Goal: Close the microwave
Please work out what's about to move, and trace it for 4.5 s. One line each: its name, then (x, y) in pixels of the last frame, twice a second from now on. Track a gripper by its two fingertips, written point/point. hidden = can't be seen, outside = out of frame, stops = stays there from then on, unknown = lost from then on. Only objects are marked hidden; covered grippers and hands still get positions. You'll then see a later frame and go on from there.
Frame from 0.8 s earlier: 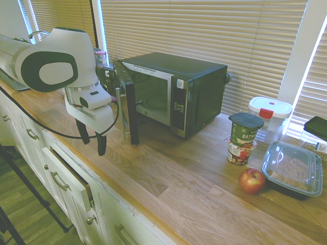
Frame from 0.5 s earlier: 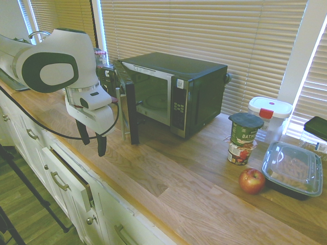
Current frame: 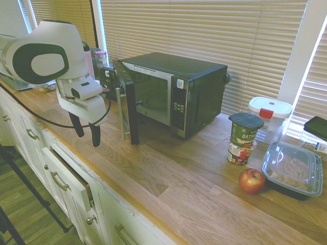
black microwave door: (126, 101) (126, 101) (126, 101) (127, 100) (132, 99) (137, 98) (140, 96) (143, 95) stops
gripper: (96, 142)/(82, 134) (88, 119)/(74, 113) (96, 109)/(84, 104) (111, 104)/(99, 98) (125, 98)/(114, 92) (144, 96)/(133, 90) (151, 94)/(140, 88) (152, 93)/(141, 87) (144, 100)/(132, 93) (133, 114)/(120, 105)

